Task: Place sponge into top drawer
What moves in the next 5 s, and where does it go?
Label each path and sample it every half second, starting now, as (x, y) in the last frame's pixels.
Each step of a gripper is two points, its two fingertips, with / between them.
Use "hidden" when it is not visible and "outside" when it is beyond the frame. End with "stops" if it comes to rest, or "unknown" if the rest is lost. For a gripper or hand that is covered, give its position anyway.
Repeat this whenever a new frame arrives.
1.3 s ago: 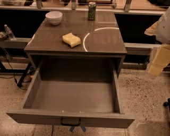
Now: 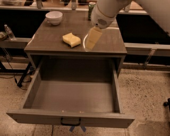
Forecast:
yellow sponge: (71, 40) (71, 40) (71, 40) (72, 40) (74, 40) (77, 39) (82, 35) (85, 51) (86, 56) (88, 63) (92, 73)
robot gripper with yellow fingers: (87, 50)/(91, 23) (71, 46)/(78, 23) (63, 45)/(72, 25) (63, 46)/(72, 29) (68, 45)/(73, 33) (73, 43)/(76, 34) (79, 39)/(81, 28) (84, 57)/(82, 45) (84, 61)/(81, 50) (87, 68)/(83, 58) (91, 78)/(87, 67)

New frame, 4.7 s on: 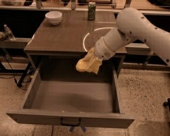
yellow sponge: (88, 66) (93, 75) (93, 79) (93, 81) (94, 82) (97, 85) (97, 87) (96, 90) (96, 93) stops
robot gripper with yellow fingers: (87, 71)/(84, 60) (91, 79)/(88, 69) (91, 83)/(88, 73) (91, 86)/(88, 76) (92, 87)/(89, 76) (95, 89)/(92, 80) (95, 91)/(93, 82) (95, 94)/(92, 83) (94, 98)/(92, 82) (100, 96)/(98, 70) (112, 80)/(112, 51)

